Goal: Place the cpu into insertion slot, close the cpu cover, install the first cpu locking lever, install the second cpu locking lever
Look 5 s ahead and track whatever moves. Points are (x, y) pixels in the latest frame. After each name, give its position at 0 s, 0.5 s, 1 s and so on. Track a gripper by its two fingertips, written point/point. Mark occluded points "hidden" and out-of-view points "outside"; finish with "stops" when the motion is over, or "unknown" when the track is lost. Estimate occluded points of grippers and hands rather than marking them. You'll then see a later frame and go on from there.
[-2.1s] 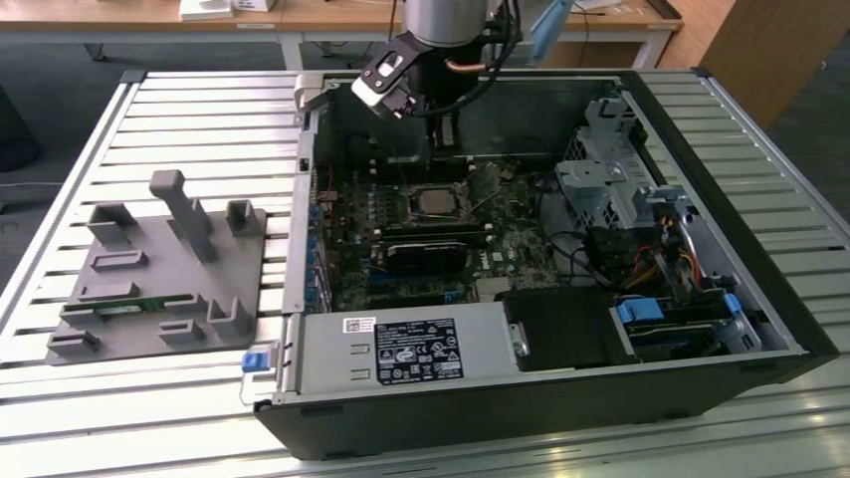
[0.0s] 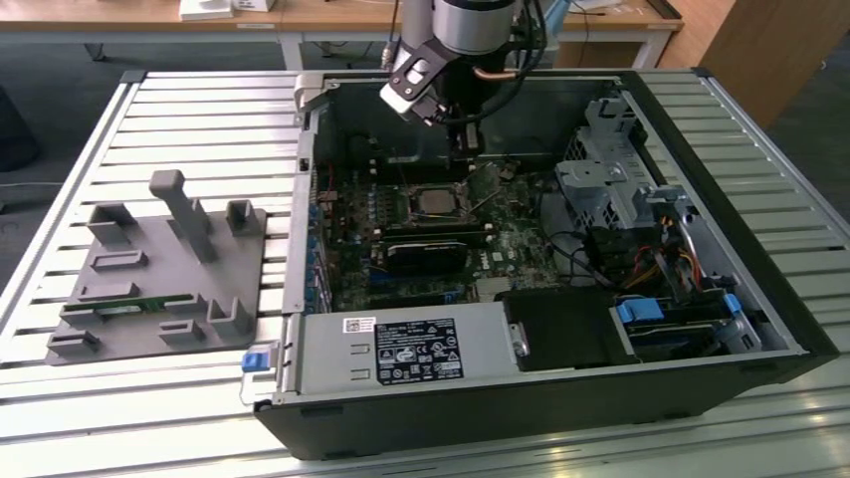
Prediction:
gripper: (455, 178)/(455, 178) (459, 178)/(459, 178) (465, 178)/(464, 178) (471, 178)/(471, 178) (476, 178)/(476, 178) (480, 178)/(480, 178) (485, 178)/(484, 178) (489, 178)/(489, 178) (492, 179)/(492, 179) (497, 178)/(497, 178) (500, 178)/(500, 177)

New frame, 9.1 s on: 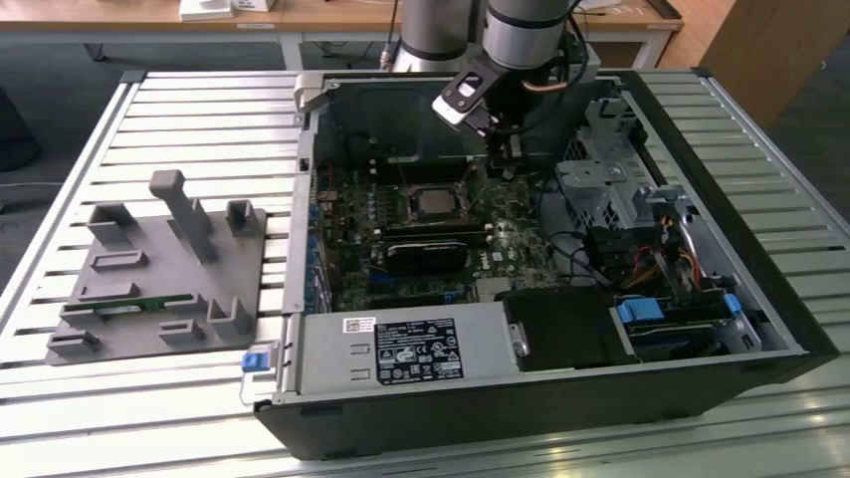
metal CPU socket cover: (470, 183) (467, 183) (460, 186) (447, 193) (440, 198) stops
gripper: (491, 184)/(491, 184) (484, 185)/(484, 185) (477, 185)/(477, 185) (471, 186)/(471, 186) (467, 187)/(467, 187) (463, 189)/(463, 189) (461, 192)/(461, 192) (452, 194)/(452, 194) (445, 198)/(445, 198) (436, 202)/(436, 201) (430, 204)/(430, 203)

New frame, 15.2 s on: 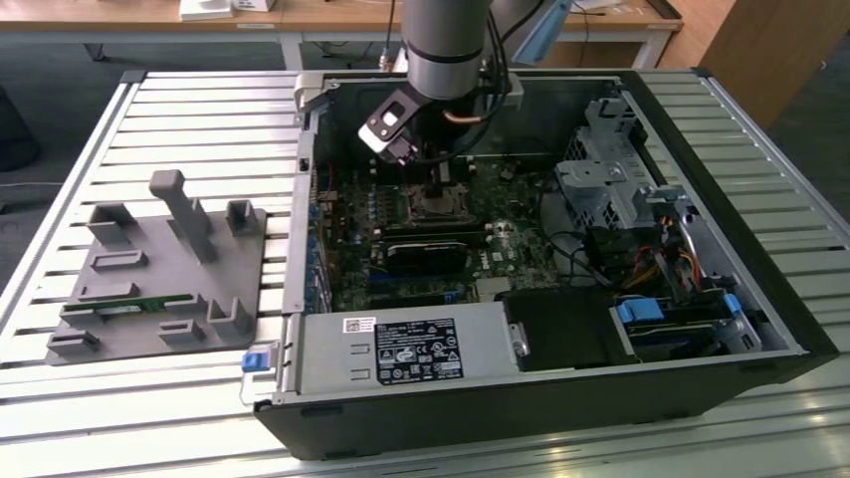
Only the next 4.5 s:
gripper: (432, 205)/(432, 205) (433, 204)/(433, 203) (433, 200)/(433, 200) (433, 196)/(433, 196) (434, 191)/(434, 191) (434, 186)/(434, 186) stops

